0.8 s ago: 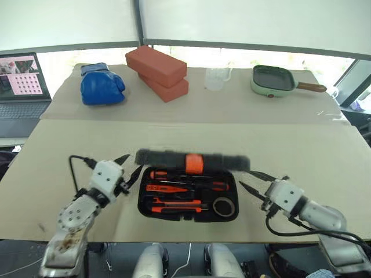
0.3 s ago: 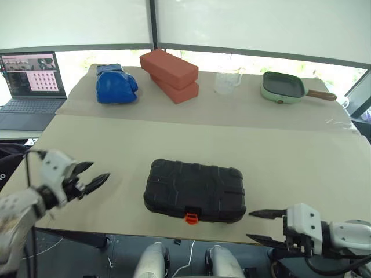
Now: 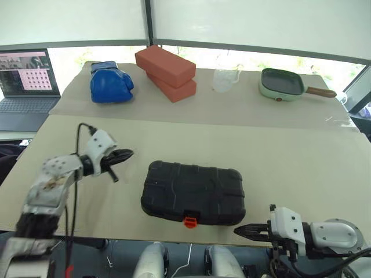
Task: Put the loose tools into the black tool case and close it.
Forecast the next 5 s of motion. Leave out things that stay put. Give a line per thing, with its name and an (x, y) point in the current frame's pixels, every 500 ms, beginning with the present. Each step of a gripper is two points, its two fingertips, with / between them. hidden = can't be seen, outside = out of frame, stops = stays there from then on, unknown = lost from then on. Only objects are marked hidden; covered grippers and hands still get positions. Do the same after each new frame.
black tool case with orange latch: (194, 192) (192, 184) (191, 180) (191, 180) (190, 177) (188, 176) (188, 176) (186, 175) (185, 174) stops
left gripper: (133, 151)/(133, 153) (150, 154)/(151, 156) (173, 162)/(173, 164) (192, 173)/(192, 175) (193, 169)/(194, 172) (194, 168)/(194, 170) (194, 168)/(195, 171) (195, 169)/(195, 172) (195, 169)/(196, 171) (166, 161)/(169, 171) (138, 153)/(143, 172)
right gripper: (234, 230)/(234, 232) (230, 202)/(230, 204) (226, 193)/(226, 195) (222, 198)/(222, 200) (223, 182)/(223, 184) (216, 189)/(216, 191) (210, 196)/(210, 198) (208, 194)/(208, 195) (207, 189)/(207, 191) (234, 182)/(233, 195) (262, 179)/(260, 202)

